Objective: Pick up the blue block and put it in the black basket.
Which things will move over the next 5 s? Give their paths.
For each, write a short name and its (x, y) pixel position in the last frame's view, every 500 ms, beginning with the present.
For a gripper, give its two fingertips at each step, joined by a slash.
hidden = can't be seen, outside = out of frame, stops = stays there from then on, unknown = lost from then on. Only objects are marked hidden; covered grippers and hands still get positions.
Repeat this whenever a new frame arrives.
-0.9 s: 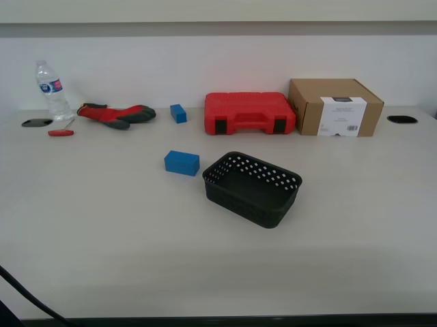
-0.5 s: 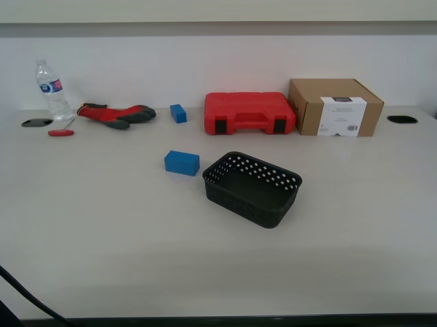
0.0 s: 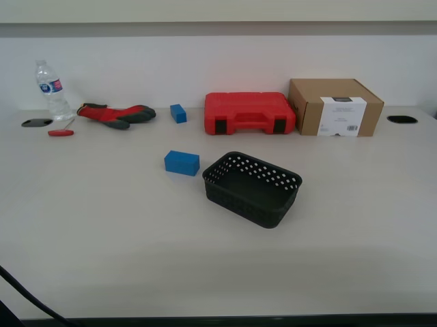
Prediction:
large blue block: (182, 163) (182, 163) (182, 163) (182, 163) (182, 163) (183, 162) (186, 160) (188, 164) (188, 164) (194, 164) (221, 165)
robot's left gripper: outside outside (143, 113)/(143, 113) (179, 141)/(179, 141) (174, 149)/(174, 149) (174, 143)/(178, 160) (185, 165)/(185, 166) (188, 155)/(188, 155) (192, 152)/(192, 152) (188, 156)/(196, 169) (187, 125)/(191, 132)

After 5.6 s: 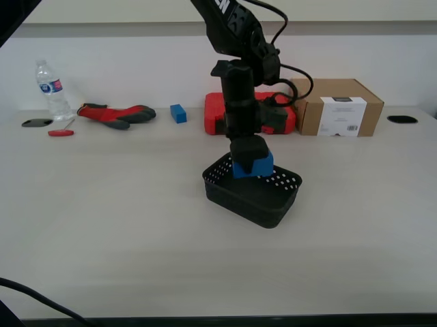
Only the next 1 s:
large blue block: (253, 165) (251, 178) (249, 190)
robot's left gripper: (246, 168)/(249, 177) (242, 165)/(255, 183) (266, 143)/(266, 143)

